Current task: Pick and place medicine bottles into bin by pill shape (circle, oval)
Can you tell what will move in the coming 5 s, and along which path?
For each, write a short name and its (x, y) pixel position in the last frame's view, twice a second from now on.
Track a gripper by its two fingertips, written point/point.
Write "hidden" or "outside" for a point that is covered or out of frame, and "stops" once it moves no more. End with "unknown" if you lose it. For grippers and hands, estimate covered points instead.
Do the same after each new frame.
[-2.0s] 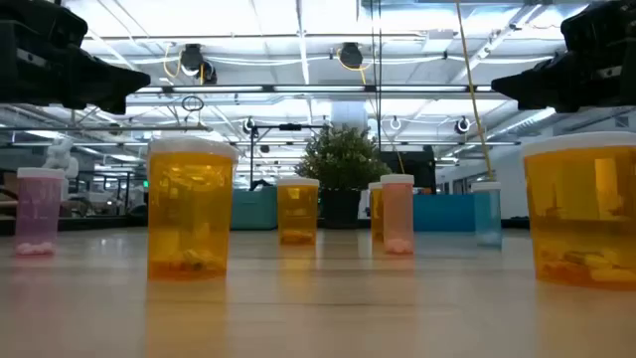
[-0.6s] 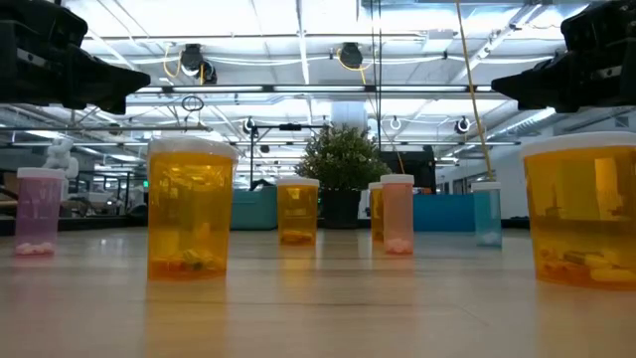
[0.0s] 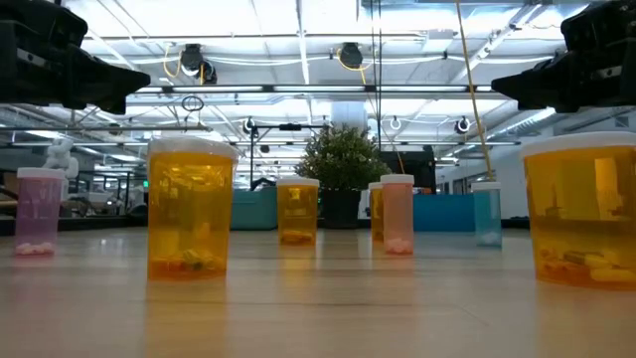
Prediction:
robot's left gripper: (147, 79)/(147, 79) (147, 79)/(147, 79) (147, 79)/(147, 79) (147, 79)/(147, 79) (147, 80)/(147, 80) (147, 80)/(147, 79) (147, 73)/(147, 73) (152, 41)/(152, 40) (202, 30)/(202, 30) (215, 78)/(213, 75) (215, 82)/(213, 79)
robot's right gripper: (493, 92)/(493, 92) (493, 92)/(493, 92) (493, 92)/(493, 92) (495, 41)/(495, 41) outside outside outside (456, 33)/(456, 33) (453, 75)/(453, 75) (453, 96)/(453, 96) (400, 91)/(398, 97)

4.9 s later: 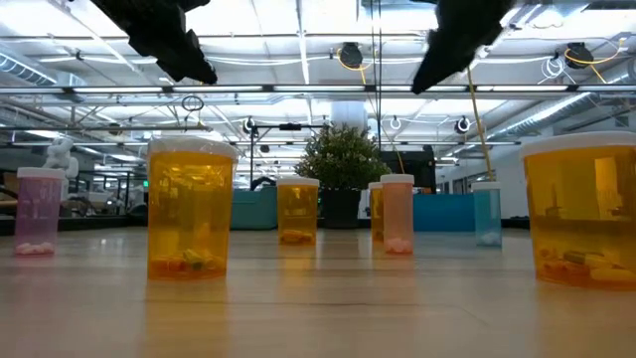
robot's left gripper: (215, 82)/(213, 79) (216, 83)/(213, 80) (218, 85)/(216, 82) (222, 87)/(220, 84) (223, 85)/(221, 83) (225, 84)/(222, 81) (226, 82)/(224, 80) stops
robot's right gripper: (413, 86)/(411, 93) (390, 123)/(387, 127) (384, 132)/(377, 137) (378, 165)/(372, 165) (379, 180)/(376, 181) (379, 181)/(380, 185) (385, 207)/(384, 207) (387, 187)/(385, 189) stops

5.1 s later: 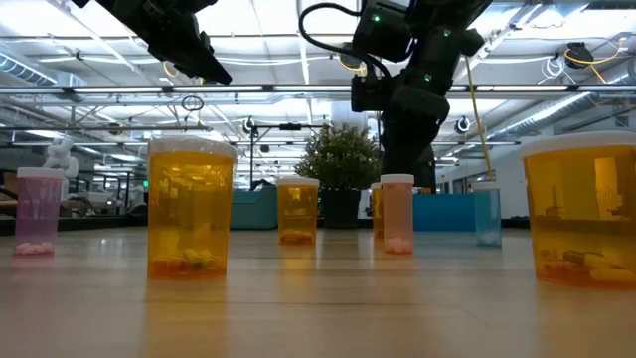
amber pill bottle: (389, 212) (388, 181) (407, 166) (426, 153) hidden hidden hidden hidden hidden hidden hidden
robot's left gripper: (231, 82)/(229, 80) (230, 82)/(228, 80) (231, 83)/(229, 81) (231, 83)/(229, 81) (237, 76)/(235, 74) (237, 77)/(235, 74) (237, 76)/(235, 74) (237, 77)/(235, 74) (237, 77)/(235, 74) (235, 72)/(233, 69) (226, 71)/(223, 68)
robot's right gripper: (388, 189)/(386, 192) (382, 159)/(383, 162) (402, 143)/(405, 146) (421, 141)/(428, 141) (405, 154)/(412, 154) (400, 185)/(407, 184) (398, 193)/(406, 192) (398, 193)/(407, 192) (396, 172)/(405, 172) (393, 108)/(401, 114) (409, 78)/(411, 90)

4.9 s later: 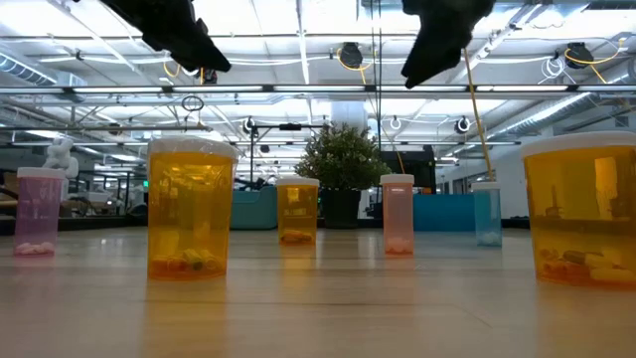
amber bottle with oval pills: (587, 210) (587, 210) (587, 210) (587, 210) (587, 210) (587, 210) (587, 210) (577, 210) (537, 173) (490, 127) (443, 82)
robot's left gripper: (229, 69)/(227, 65) (216, 68)/(213, 64) (194, 96)/(190, 92) (183, 120)/(179, 116) (187, 111)/(183, 108) (192, 106)/(188, 102) (195, 103)/(190, 99) stops
robot's right gripper: (405, 77)/(409, 88) (406, 83)/(403, 96) (402, 61)/(391, 85) (490, 10)/(449, 62) (573, 49)/(511, 102) (605, 114)/(522, 154) (625, 158)/(529, 187) (604, 162)/(522, 187) (594, 150)/(534, 172) (524, 33)/(491, 71) (445, 64)/(438, 78)

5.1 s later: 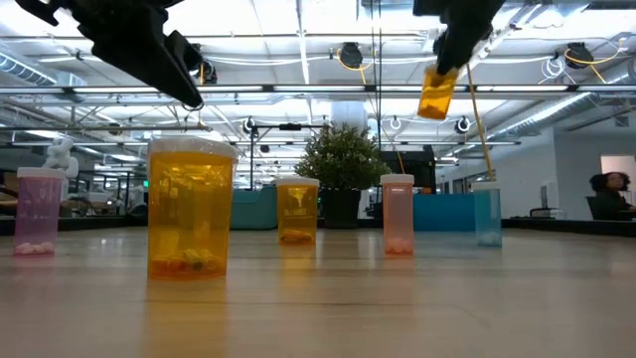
amber bottle with oval pills: (437, 92) (438, 137) (438, 169) (446, 187) (450, 195) hidden hidden hidden hidden hidden hidden
robot's left gripper: (201, 105)/(196, 102) (213, 112)/(209, 110) (218, 115)/(214, 113) (217, 115)/(214, 113) (217, 115)/(214, 113) (217, 115)/(214, 113) (217, 115)/(214, 113) (217, 115)/(214, 113) (209, 110)/(205, 107) (193, 82)/(178, 62) (163, 59)/(139, 30)
robot's right gripper: (439, 77)/(434, 89) (436, 130)/(438, 135) (436, 163)/(440, 166) (446, 186)/(451, 186) (444, 185)/(450, 186) (443, 195)/(450, 196) (445, 200)/(453, 201) (438, 177)/(447, 178) (417, 104)/(423, 112) (440, 69)/(433, 88) (456, 80)/(444, 99)

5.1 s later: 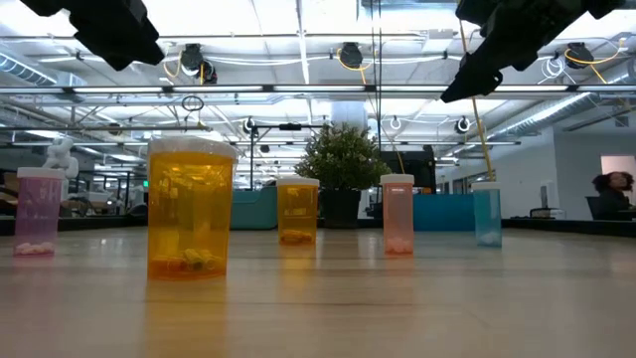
purple pill bottle: (39, 212) (39, 212) (39, 212) (39, 212) (39, 212) (43, 211) (80, 190) (137, 156) (193, 122) (229, 120) hidden
robot's left gripper: (156, 57)/(129, 27) (66, 123)/(28, 107) (73, 164)/(15, 154) (63, 190)/(19, 187) (62, 181)/(22, 178) (69, 189)/(32, 190) (58, 190)/(29, 190) (97, 166)/(74, 165) (196, 112)/(185, 110) (238, 107)/(235, 108) (221, 140)/(222, 141)
robot's right gripper: (456, 80)/(444, 99) (453, 76)/(441, 96) (451, 75)/(439, 94) (450, 72)/(437, 91) (450, 72)/(437, 92) (450, 73)/(437, 92) (450, 73)/(437, 92) (450, 73)/(437, 91) (452, 78)/(439, 96) (458, 94)/(444, 110) (458, 94)/(444, 110)

